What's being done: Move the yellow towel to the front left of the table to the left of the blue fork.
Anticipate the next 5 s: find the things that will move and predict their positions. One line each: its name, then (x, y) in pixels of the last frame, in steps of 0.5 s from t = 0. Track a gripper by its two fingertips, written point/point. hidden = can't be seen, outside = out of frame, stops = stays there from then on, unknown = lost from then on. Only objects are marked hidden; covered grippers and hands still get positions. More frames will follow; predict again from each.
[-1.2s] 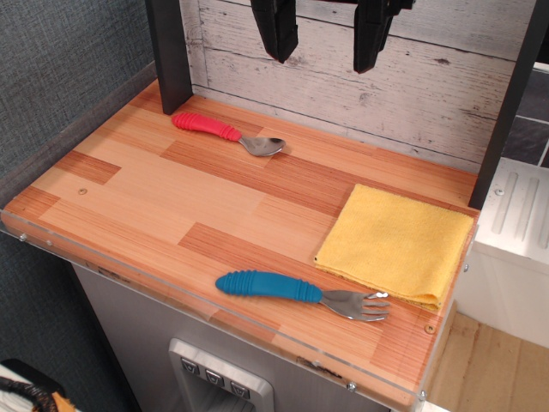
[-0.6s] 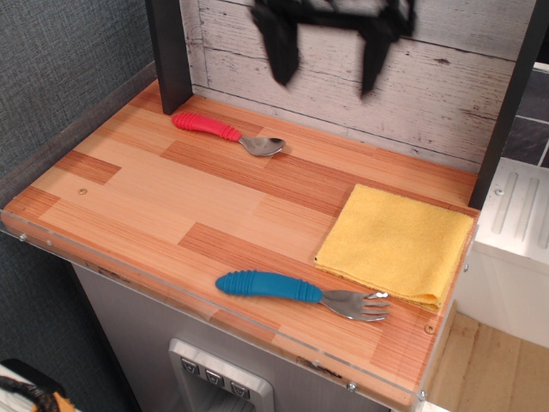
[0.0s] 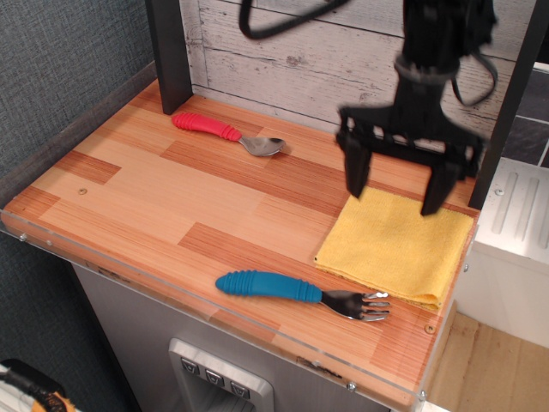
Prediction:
yellow towel: (395, 245) (395, 245) (395, 245) (383, 242) (339, 232) (290, 220) (226, 222) (168, 223) (150, 210) (131, 197) (123, 197)
black robot gripper: (355, 197)/(426, 215) (374, 229)/(401, 236) (383, 247)/(396, 250) (373, 251)/(382, 252) (331, 240)/(339, 242) (283, 228)/(292, 229) (218, 230)/(227, 231) (160, 233)/(168, 233) (142, 219)/(151, 219) (125, 206)/(135, 206) (116, 205)/(125, 205)

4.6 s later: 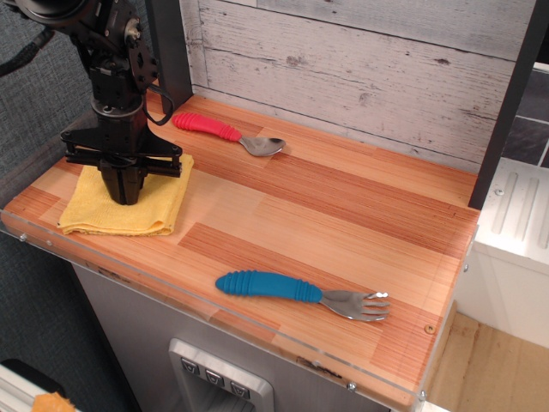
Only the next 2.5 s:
yellow towel: (128, 195) (121, 197) (115, 199) stops
black robot gripper: (122, 203)/(131, 203) (108, 199)/(125, 200) (71, 167)/(126, 173) (84, 136)/(147, 144) (86, 127)/(153, 135) (87, 119)/(158, 126)

